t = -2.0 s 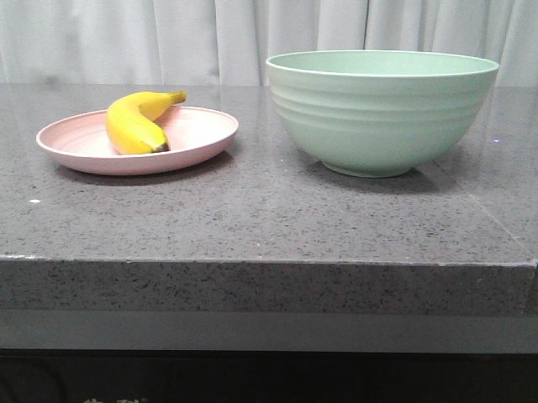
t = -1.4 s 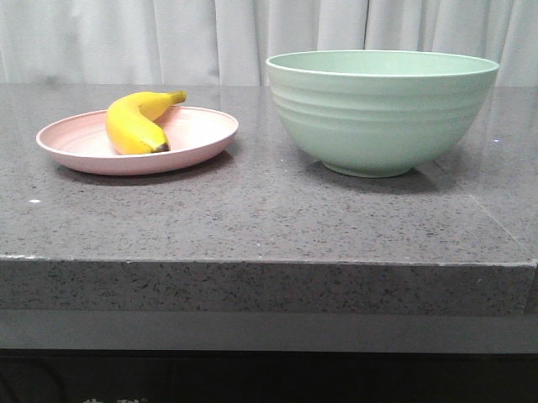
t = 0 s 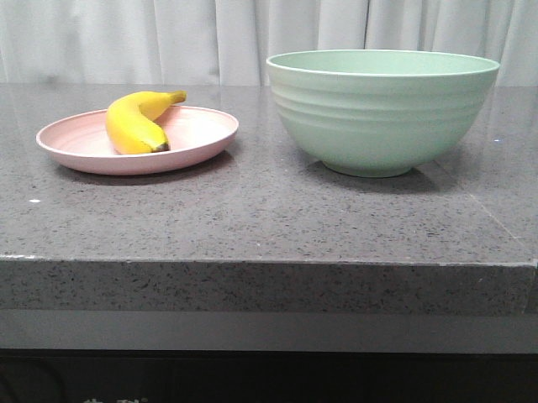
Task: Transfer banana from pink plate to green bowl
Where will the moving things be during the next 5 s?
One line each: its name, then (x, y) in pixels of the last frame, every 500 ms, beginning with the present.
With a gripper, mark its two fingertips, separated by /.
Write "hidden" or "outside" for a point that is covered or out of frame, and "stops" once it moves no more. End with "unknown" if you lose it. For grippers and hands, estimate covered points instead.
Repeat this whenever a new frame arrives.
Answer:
yellow banana: (138, 122) (138, 122) (138, 122) (138, 122) (138, 122) (138, 122) (138, 122) (140, 122) (143, 104) (126, 22) (100, 6)
robot's left gripper: outside outside outside (11, 26)/(79, 19) (65, 100)/(129, 97) (83, 131)/(145, 125) (88, 132)/(149, 125) (92, 142)/(152, 136) (108, 134)/(143, 130) (101, 43)/(135, 39) outside

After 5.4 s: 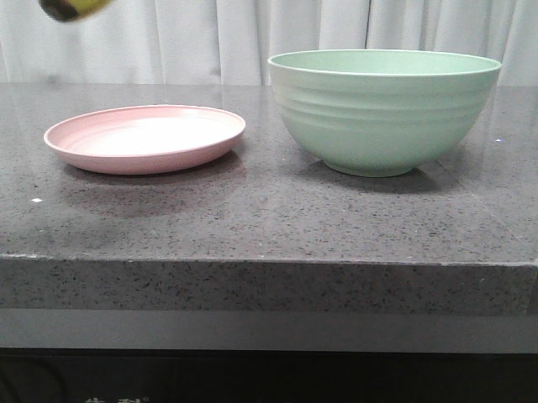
yellow banana: (79, 3) (127, 11) (156, 15) (156, 15) (156, 15) (157, 16) (160, 19) (160, 20) (196, 26) (244, 34) (297, 44)

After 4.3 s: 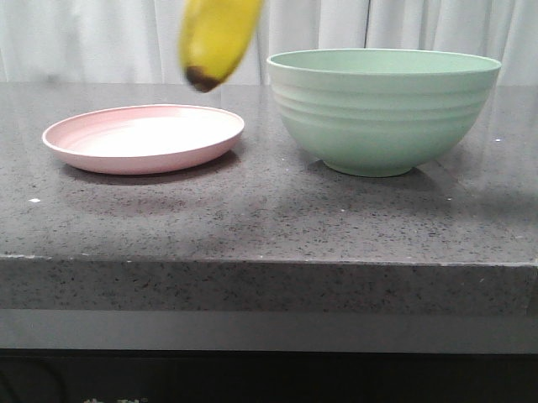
yellow banana: (221, 29) (274, 40) (327, 50) (373, 61) (386, 69) (395, 71) stops
robot's right gripper: outside outside outside outside/(408, 2) outside outside outside outside outside outside outside

